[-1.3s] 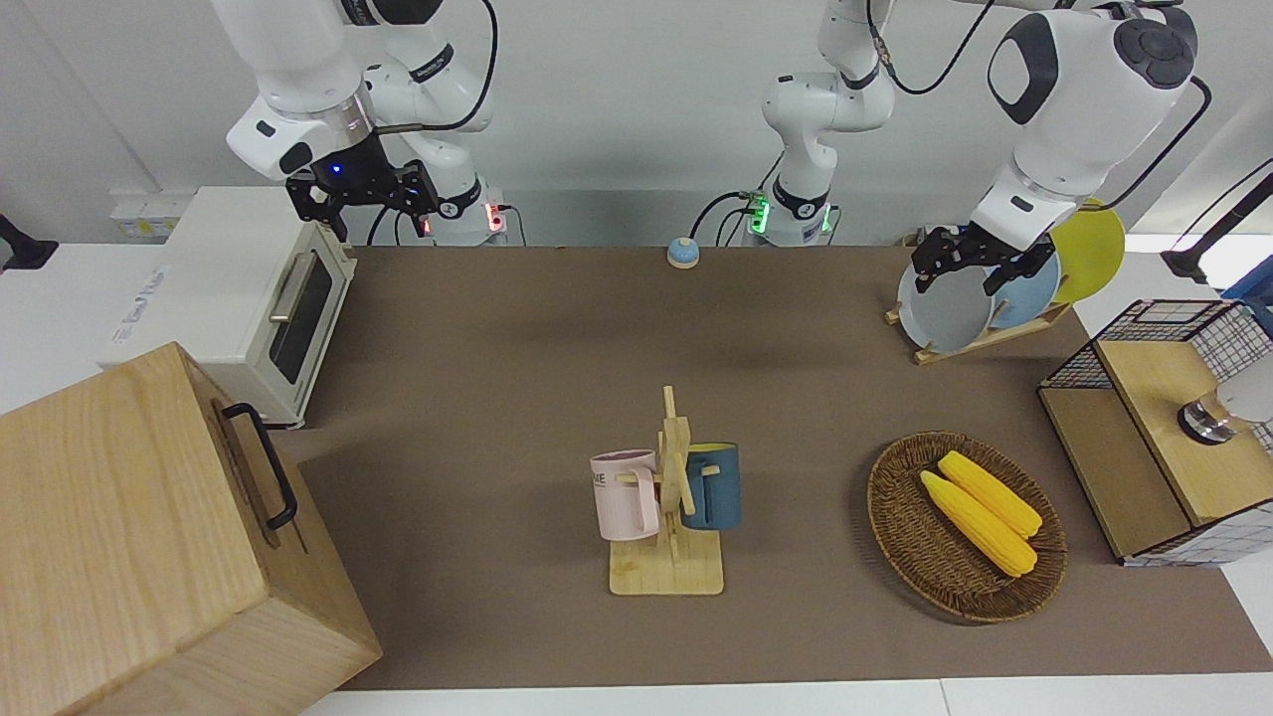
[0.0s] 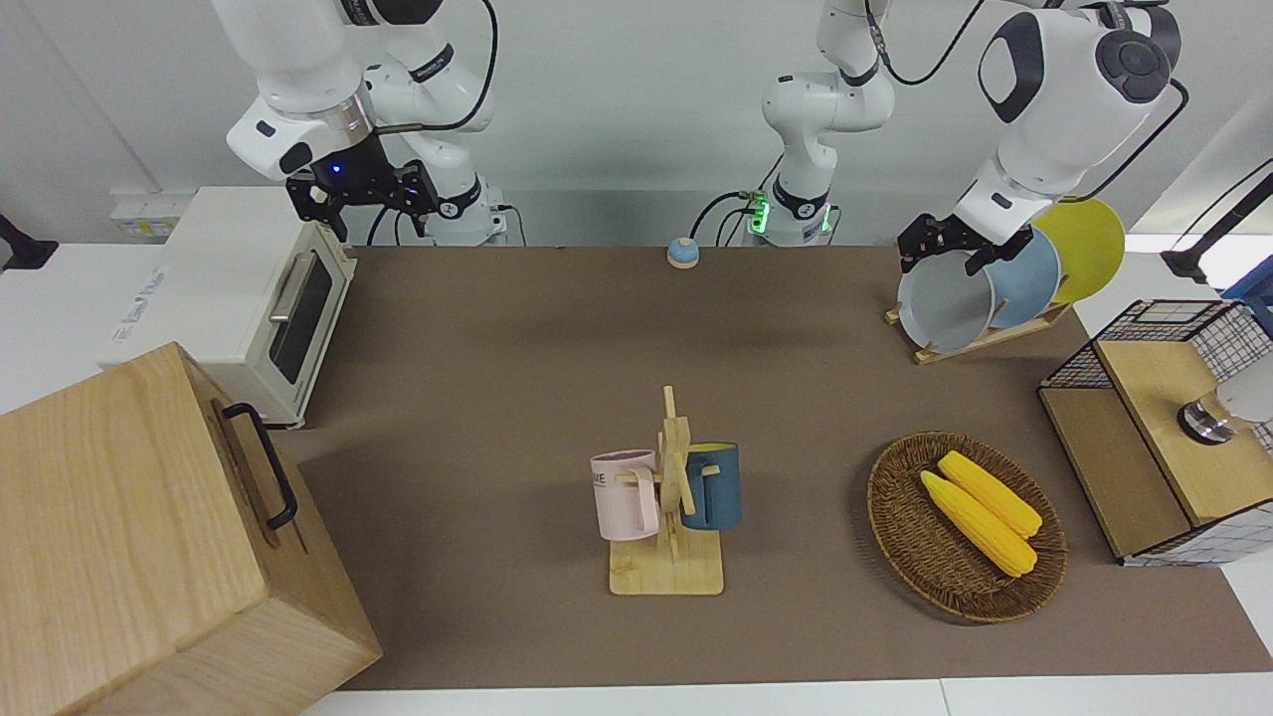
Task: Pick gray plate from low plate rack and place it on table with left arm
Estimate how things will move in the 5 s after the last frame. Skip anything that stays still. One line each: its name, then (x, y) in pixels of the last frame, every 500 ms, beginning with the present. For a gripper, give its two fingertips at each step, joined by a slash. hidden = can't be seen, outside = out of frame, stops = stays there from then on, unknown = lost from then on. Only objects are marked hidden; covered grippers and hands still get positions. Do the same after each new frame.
gray plate: (945, 300) (945, 300) (945, 300) (945, 300) (945, 300) (945, 300) (945, 300) (948, 294) (956, 279) (910, 280) (845, 292)
robot's left gripper: (906, 267)/(966, 269) (893, 253)/(950, 255) (885, 250)/(938, 250) (938, 256)/(989, 245) (961, 259)/(1010, 243) (954, 275)/(997, 258) (966, 280)/(975, 276) (970, 277)/(978, 274) (988, 250)/(996, 247) (940, 261)/(948, 259) (860, 275)/(868, 275)

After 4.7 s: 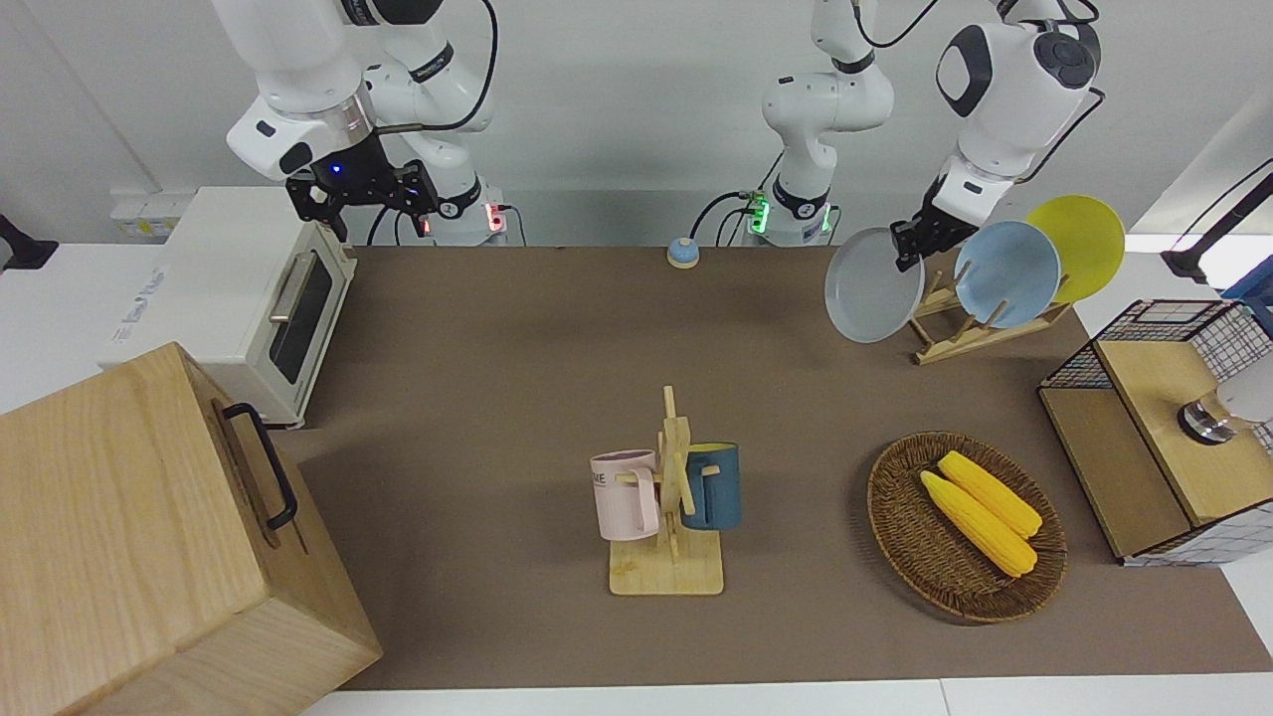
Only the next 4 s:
gray plate: (873, 284) (820, 298) (787, 309) (786, 317) (785, 324) (781, 332) stops
robot's left gripper: (900, 267)/(907, 266) (835, 283)/(842, 284) (814, 304)/(821, 306) (813, 312)/(820, 314) (815, 315)/(828, 319) (812, 310)/(847, 321) (830, 310)/(875, 318) (852, 291)/(905, 291) (881, 271)/(940, 269)

